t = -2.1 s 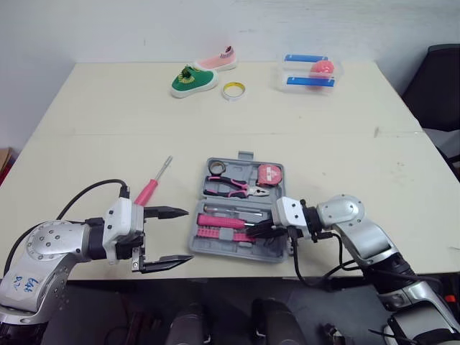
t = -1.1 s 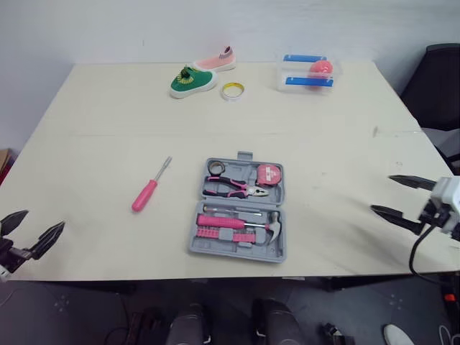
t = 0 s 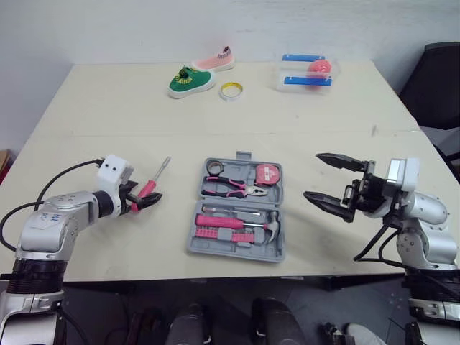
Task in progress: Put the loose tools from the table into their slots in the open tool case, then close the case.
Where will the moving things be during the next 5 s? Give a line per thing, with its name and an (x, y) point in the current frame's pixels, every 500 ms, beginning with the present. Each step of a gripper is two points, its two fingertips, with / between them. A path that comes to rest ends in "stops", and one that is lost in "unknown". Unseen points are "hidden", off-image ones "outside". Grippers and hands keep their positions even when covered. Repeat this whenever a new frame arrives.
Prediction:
pink-handled screwdriver: (151, 186) (160, 167) (229, 227) (233, 238) (236, 249) (238, 250) (238, 250) (238, 252) (237, 252) (238, 252) (234, 244)
left gripper: (139, 183)/(162, 195) (148, 175)/(159, 181) (214, 220)/(209, 236) (218, 230)/(216, 245) (231, 218)/(223, 244) (238, 230)/(234, 239) (241, 247)/(239, 250) (239, 248)/(237, 252) (221, 207)/(218, 213) (195, 201)/(195, 203) (204, 197)/(204, 201)
right gripper: (316, 155)/(303, 193) (317, 163)/(305, 203) (333, 196)/(328, 235) (327, 204)/(325, 245) (324, 203)/(321, 244) (323, 204)/(319, 243) (323, 206)/(318, 245) (323, 203)/(315, 241) (316, 188)/(303, 217) (290, 211)/(290, 214) (277, 199)/(277, 202)

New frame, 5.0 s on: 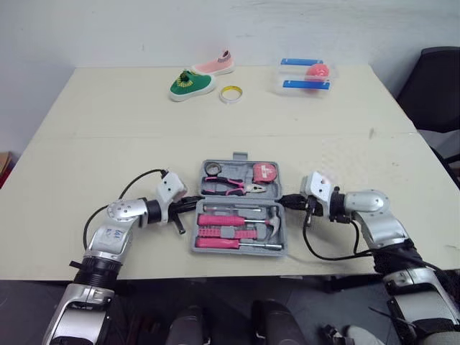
pink-handled screwdriver: (234, 244) (234, 238) (234, 236) (234, 236) (233, 236) (233, 232) (236, 227) (238, 228) hidden hidden hidden
grey plastic tool case: (239, 208) (239, 202) (236, 200) (239, 200) (238, 199) (238, 195) (241, 188) (245, 194) (249, 206) (252, 213) (248, 211)
left gripper: (204, 197)/(204, 201) (175, 189)/(184, 199) (189, 173)/(195, 178) (200, 171)/(203, 175) (203, 172)/(206, 176) (204, 170)/(206, 174) (199, 166)/(201, 170) (190, 172)/(192, 177) (168, 178)/(172, 183) (183, 170)/(184, 172) (213, 175)/(215, 178)
right gripper: (277, 199)/(277, 202) (291, 187)/(288, 197) (291, 174)/(289, 179) (275, 174)/(274, 177) (271, 176)/(271, 179) (271, 171)/(271, 175) (277, 167)/(276, 170) (289, 179)/(286, 184) (304, 204)/(299, 212) (297, 249)/(296, 252) (273, 241)/(272, 244)

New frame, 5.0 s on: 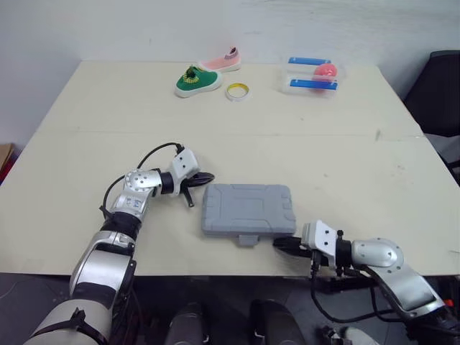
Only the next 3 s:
grey plastic tool case: (248, 211) (236, 200) (242, 198) (240, 198) (238, 198) stops
left gripper: (213, 175)/(215, 178) (199, 200)/(200, 204) (230, 179)/(230, 183) (257, 184)/(258, 188) (254, 186)/(254, 189) (243, 184)/(243, 188) (234, 183)/(234, 187)
right gripper: (273, 241)/(272, 244) (267, 203)/(266, 206) (285, 205)/(284, 208) (274, 206)/(274, 208) stops

